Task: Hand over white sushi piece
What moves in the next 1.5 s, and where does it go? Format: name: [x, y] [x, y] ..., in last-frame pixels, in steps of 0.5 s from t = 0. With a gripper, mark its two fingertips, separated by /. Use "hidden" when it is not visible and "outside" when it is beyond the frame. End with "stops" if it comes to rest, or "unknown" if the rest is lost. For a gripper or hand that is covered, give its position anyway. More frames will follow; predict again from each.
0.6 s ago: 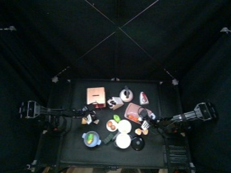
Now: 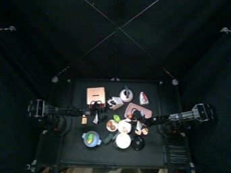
white sushi piece: [125, 129] [124, 120] stops
left gripper: [100, 124]/[105, 120] [110, 125]/[114, 121] [111, 125]/[116, 121] [120, 124]/[121, 119]
right gripper: [135, 130]/[132, 124] [128, 125]/[126, 122] [127, 123]/[126, 121] [126, 123]/[126, 120]

